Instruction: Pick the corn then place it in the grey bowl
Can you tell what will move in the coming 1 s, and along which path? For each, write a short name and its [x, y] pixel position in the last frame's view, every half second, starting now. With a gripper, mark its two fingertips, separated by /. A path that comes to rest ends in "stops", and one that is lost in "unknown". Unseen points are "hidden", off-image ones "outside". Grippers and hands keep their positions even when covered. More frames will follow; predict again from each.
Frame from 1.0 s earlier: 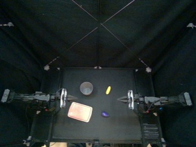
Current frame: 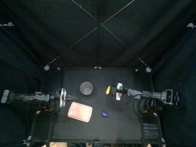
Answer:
right gripper: [113, 89]/[112, 92] [110, 87]/[109, 94] [109, 87]/[108, 94]

